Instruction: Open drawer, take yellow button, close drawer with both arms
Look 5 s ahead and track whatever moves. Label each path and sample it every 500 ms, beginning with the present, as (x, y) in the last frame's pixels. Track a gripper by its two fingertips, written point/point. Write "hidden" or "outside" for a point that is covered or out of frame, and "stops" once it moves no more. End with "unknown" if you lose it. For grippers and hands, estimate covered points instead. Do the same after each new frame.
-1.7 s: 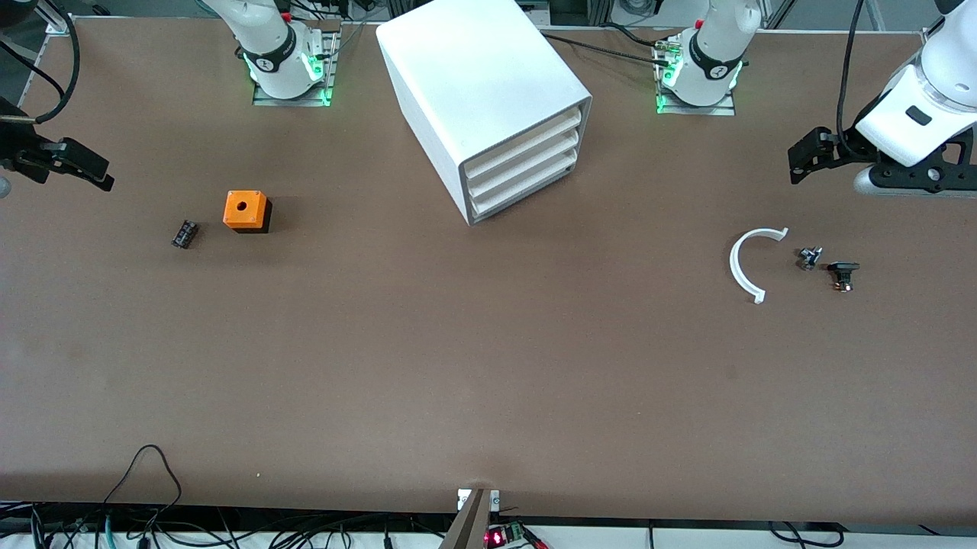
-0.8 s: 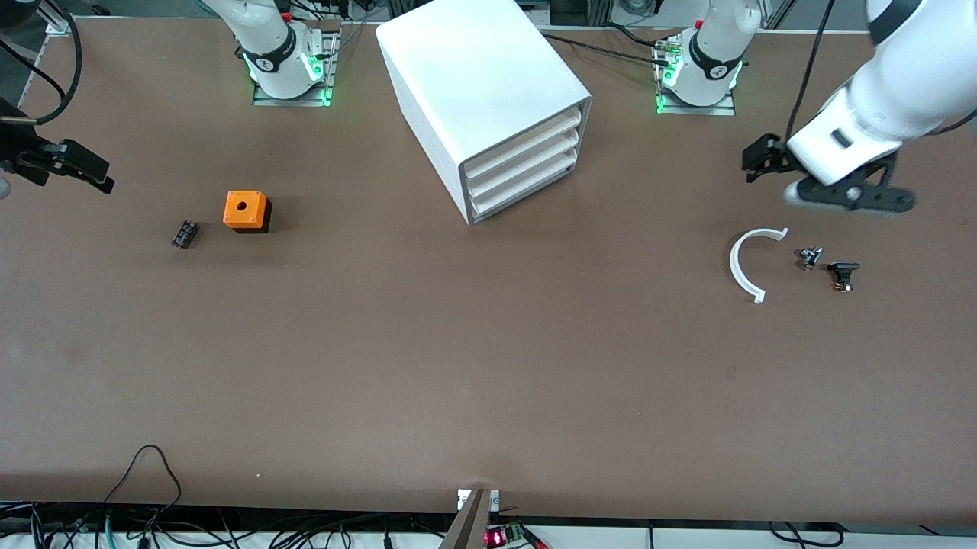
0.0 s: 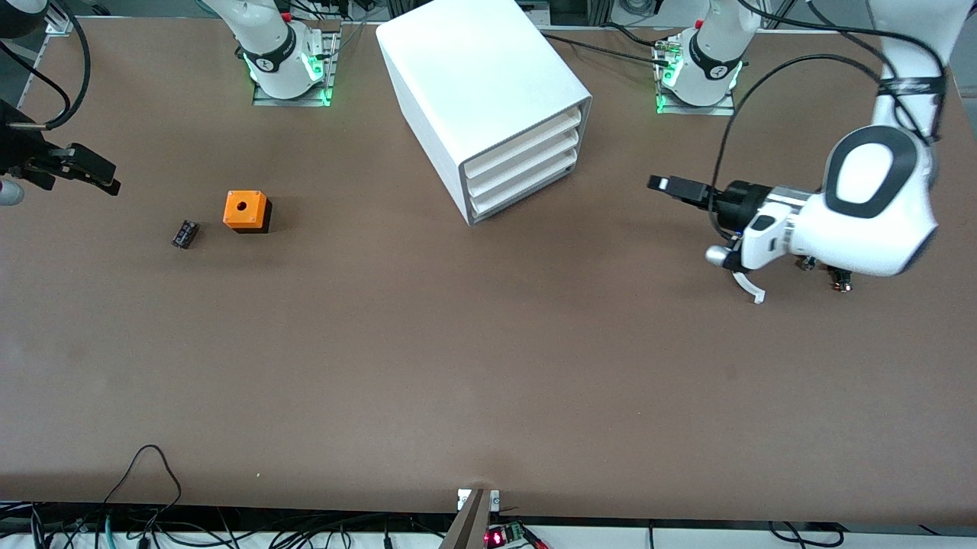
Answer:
white drawer: (498, 96) (498, 96) (498, 96) (502, 103) (507, 111) (545, 162) (555, 179) stops
yellow button with black body: hidden hidden hidden hidden (510, 146) (545, 192) (554, 208) stops
robot's left gripper: (652, 181)/(674, 192) (576, 152)/(595, 167) (540, 139)/(558, 151) (535, 127)/(549, 136) (539, 133)/(545, 137) (595, 205)/(598, 207) (612, 224)/(629, 235) (738, 232)/(778, 256) (815, 159)/(877, 176) (809, 165)/(872, 173) (809, 167)/(872, 175)
robot's right gripper: (53, 184)/(114, 190) (60, 185)/(120, 190) (103, 198)/(162, 198) (123, 199)/(182, 196) (136, 202)/(193, 197) (181, 204)/(238, 192) (301, 236)/(353, 211) (413, 269)/(459, 235) (503, 250)/(537, 211) (523, 256)/(546, 216) (525, 238)/(542, 197)

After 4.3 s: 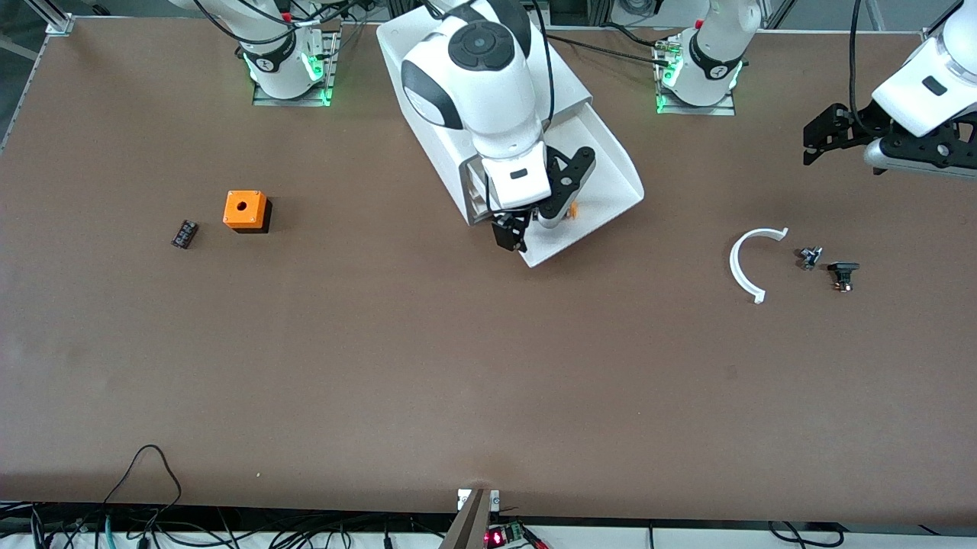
robot's right gripper: (521, 250)/(548, 211) (528, 248)/(548, 208) (522, 230)/(533, 188) (540, 222)/(546, 180) (540, 225)/(546, 184) (539, 230)/(544, 189) (539, 228)/(543, 187) (538, 225)/(542, 184) (540, 222)/(543, 187) (542, 216)/(544, 195) (545, 215)/(548, 197)

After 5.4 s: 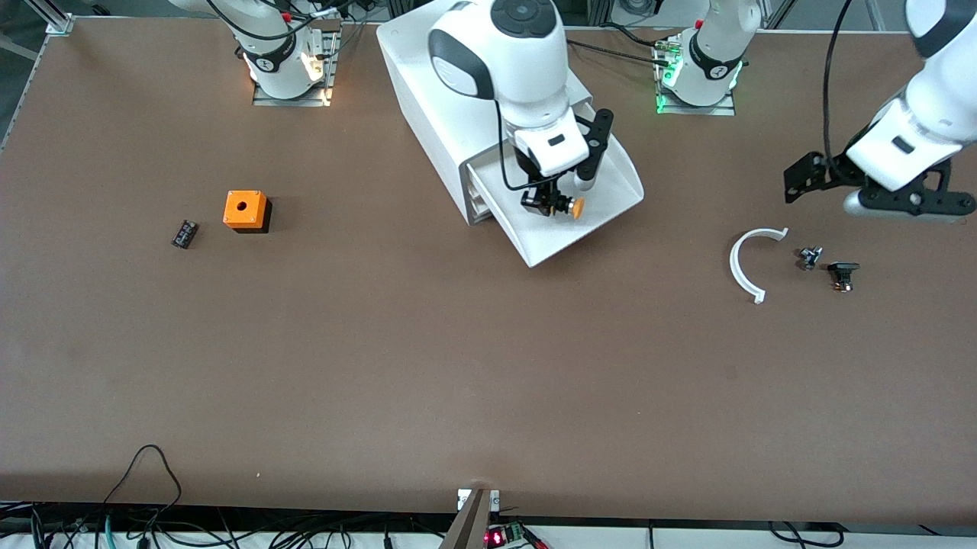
white drawer: (556, 180) (556, 180) (556, 180) (547, 169) (522, 134) (503, 105) (499, 97) stops
yellow button with black body: (560, 204) (498, 244) (364, 295) (274, 310) (220, 307) (208, 297) (209, 292) stops
robot's left gripper: (787, 200)/(846, 204) (690, 242)/(738, 237) (629, 254)/(669, 244) (593, 237)/(631, 226) (559, 198)/(600, 192) (543, 169)/(585, 167) (539, 162)/(581, 160) (582, 209)/(625, 199) (695, 228)/(746, 222) (788, 165)/(850, 162) (794, 171)/(857, 168)
robot's right gripper: (542, 216)/(549, 198) (477, 252)/(490, 234) (346, 290)/(368, 276) (250, 302)/(273, 297) (204, 291)/(224, 291) (201, 280)/(220, 281) (202, 282)/(219, 281) (187, 285)/(223, 284) (144, 290)/(193, 287) (127, 281)/(183, 276) (54, 241)/(114, 252)

